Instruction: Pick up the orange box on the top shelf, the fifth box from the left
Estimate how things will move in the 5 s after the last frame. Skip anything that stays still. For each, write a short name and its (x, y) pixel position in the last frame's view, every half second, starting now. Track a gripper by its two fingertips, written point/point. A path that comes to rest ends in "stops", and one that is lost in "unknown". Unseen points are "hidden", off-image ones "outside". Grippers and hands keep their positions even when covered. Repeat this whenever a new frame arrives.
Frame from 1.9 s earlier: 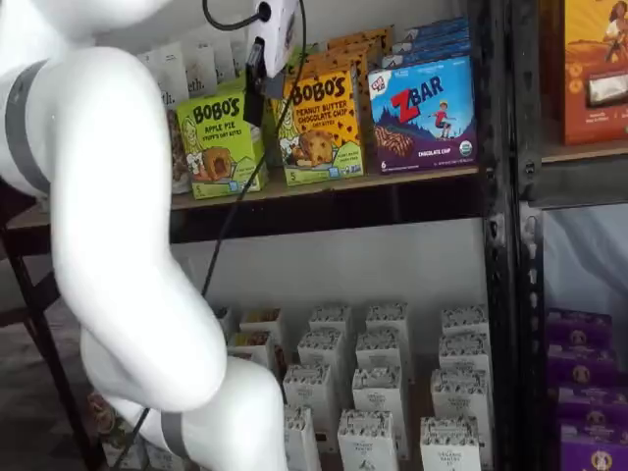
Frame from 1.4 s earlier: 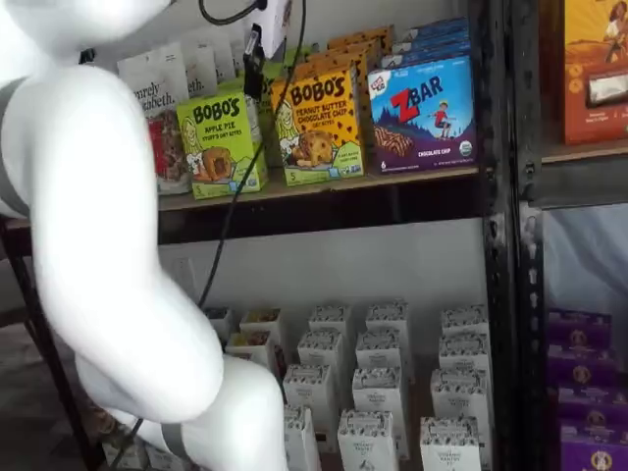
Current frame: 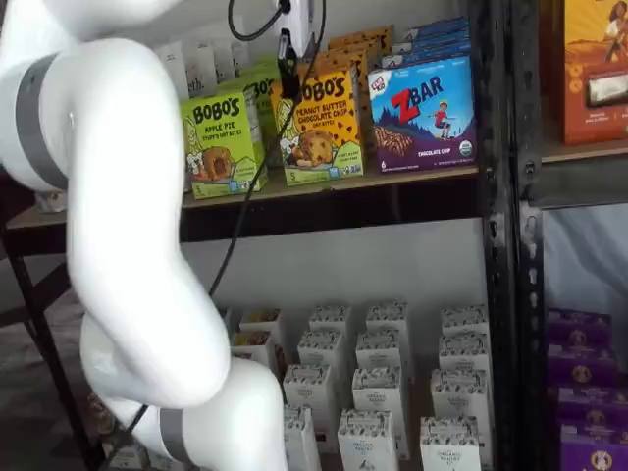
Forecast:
gripper: (296, 96)/(310, 59) (305, 103)/(317, 68) (304, 108)/(316, 79) (304, 110)/(316, 85) (302, 114)/(315, 92) (287, 122)/(300, 100) (290, 120)/(303, 95) (310, 112)/(322, 88) (311, 109)/(323, 84) stops

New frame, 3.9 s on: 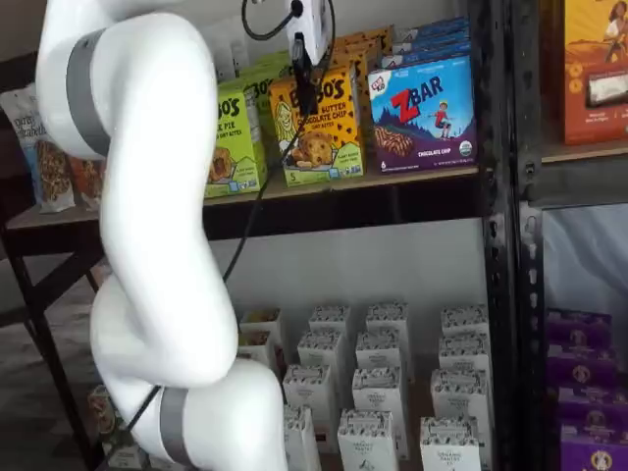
orange Bobo's peanut butter chocolate chip box: (317, 126) (317, 126) (317, 126) (317, 126) (317, 126) (317, 126) (317, 126) (316, 125) (315, 124) (315, 123) (306, 111)
gripper: (312, 110)/(324, 85) (312, 108)/(324, 81) (312, 109)/(324, 82) (313, 111)/(325, 86) (314, 109)/(324, 87) (316, 107)/(325, 88) (317, 107)/(325, 90) (318, 106)/(323, 93) (316, 107)/(322, 95) (316, 104)/(321, 94) (308, 93)/(313, 83)

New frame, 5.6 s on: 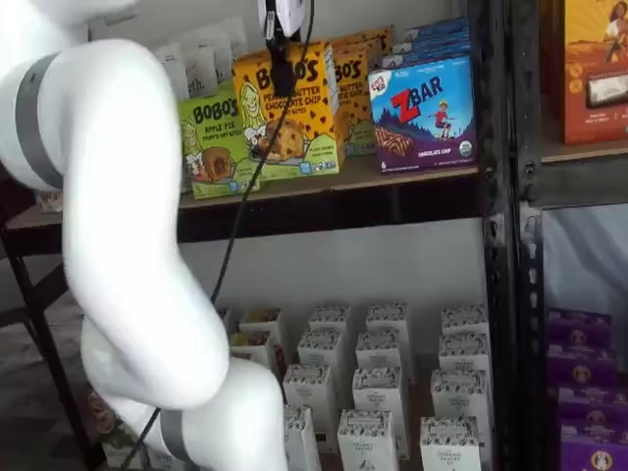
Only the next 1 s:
orange Bobo's peanut butter chocolate chip box: (289, 111) (268, 116) (258, 118)
gripper: (288, 88)/(295, 78) (266, 92)/(275, 82) (255, 94)/(265, 84)

